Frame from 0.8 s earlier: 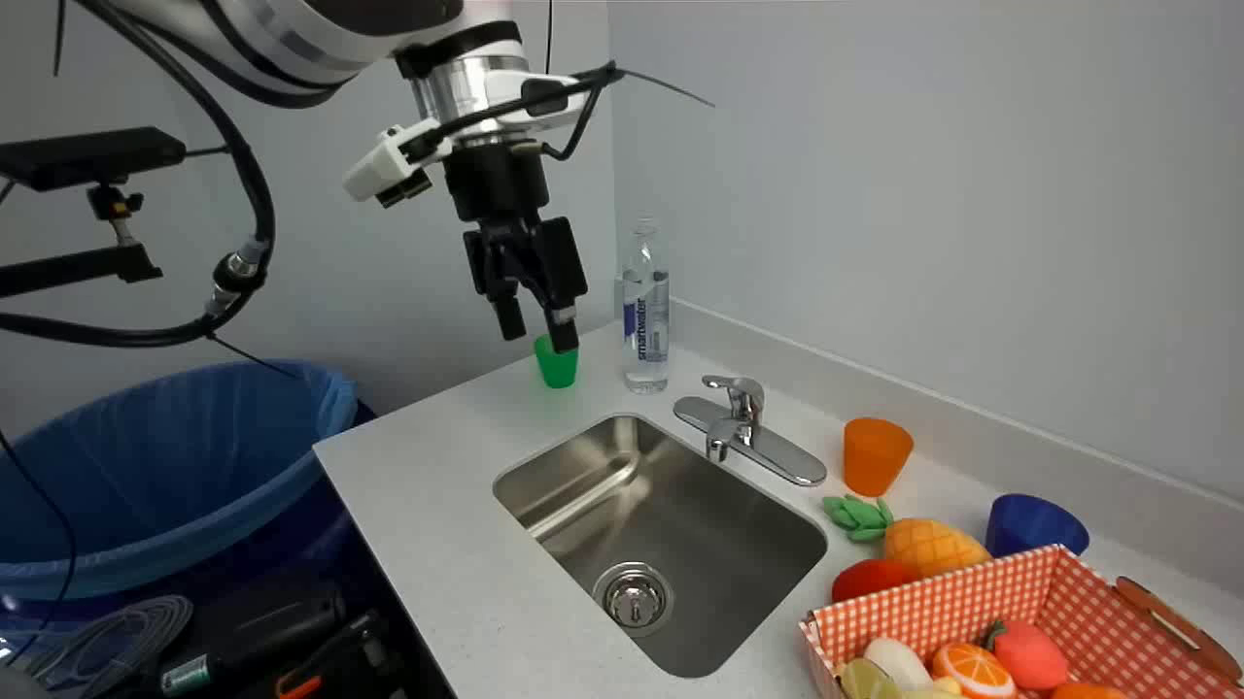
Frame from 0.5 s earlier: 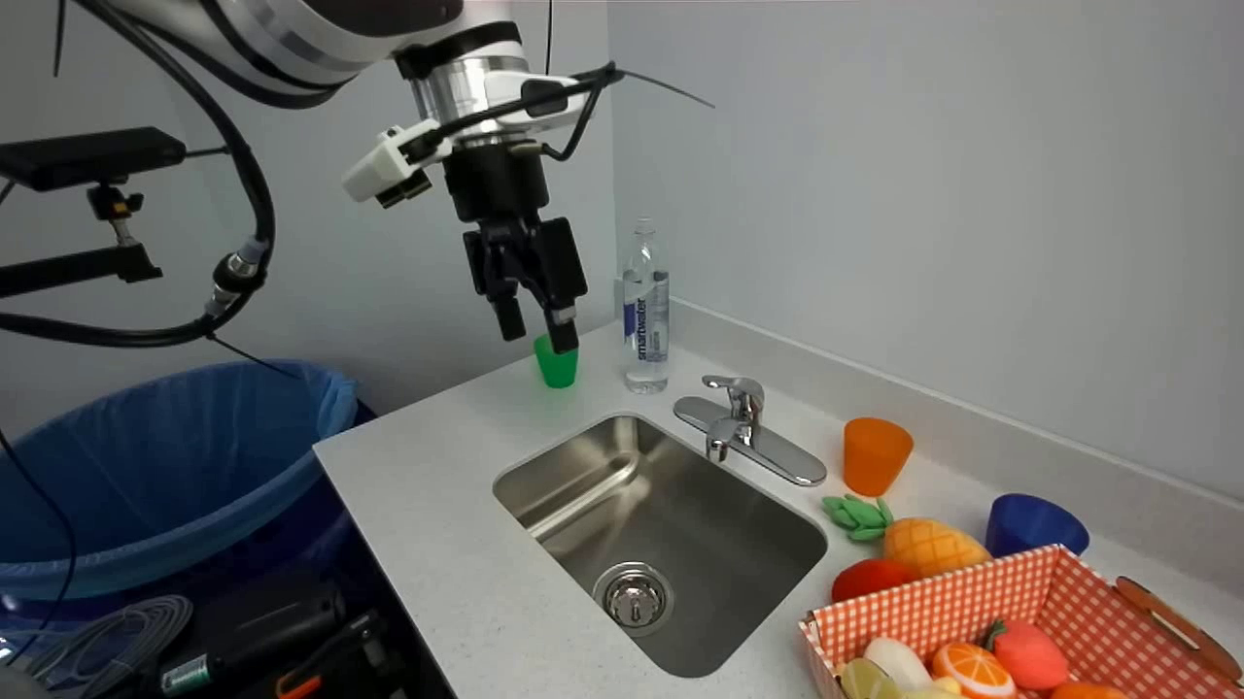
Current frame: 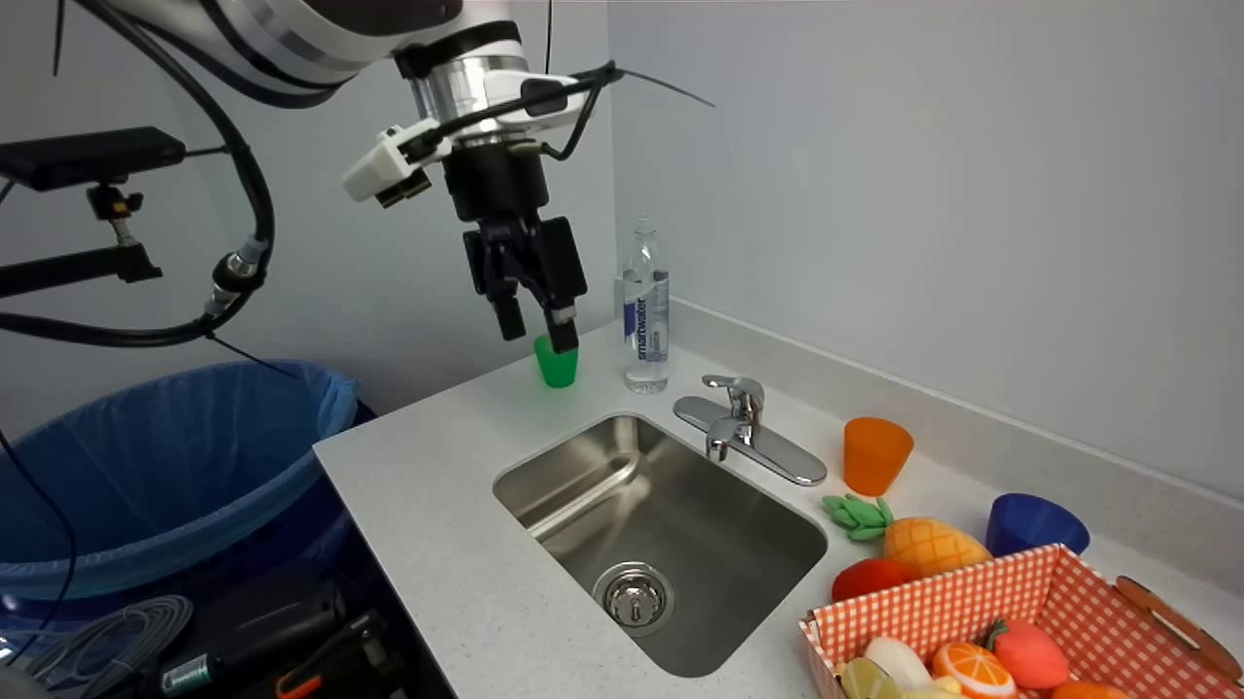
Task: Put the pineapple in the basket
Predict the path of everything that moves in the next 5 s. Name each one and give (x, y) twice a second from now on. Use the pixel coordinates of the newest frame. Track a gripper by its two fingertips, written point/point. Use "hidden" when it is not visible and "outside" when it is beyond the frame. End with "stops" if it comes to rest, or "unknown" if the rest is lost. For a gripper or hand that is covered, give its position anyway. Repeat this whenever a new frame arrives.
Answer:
black robot gripper: (566, 348)/(515, 336) (571, 359)/(520, 344) (621, 390)/(572, 365) (700, 426)/(652, 388) (730, 436)/(682, 395) (759, 441)/(717, 397) (799, 452)/(768, 400) (904, 498)/(890, 441) (903, 518)/(919, 471) (908, 535)/(941, 496) (918, 545)/(943, 513)

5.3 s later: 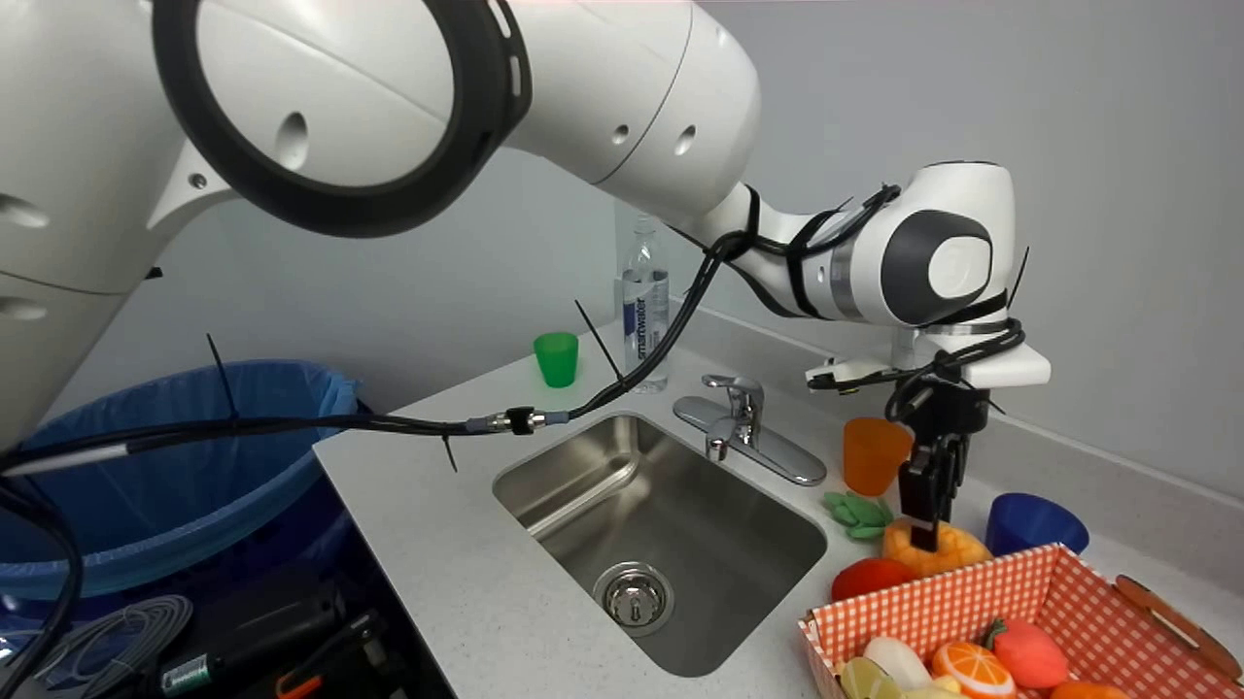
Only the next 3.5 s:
plush pineapple: (917, 540) (958, 491) (999, 441) (1058, 484) (1091, 543) (1055, 599) (1028, 634) (1009, 654)
black robot gripper: (923, 548)/(939, 520) (964, 487)/(972, 463) (1005, 427)/(1004, 406) (1063, 468)/(1058, 442) (1098, 527)/(1092, 496) (1070, 583)/(1065, 546) (1065, 603)/(1053, 554) (1083, 584)/(1057, 511)

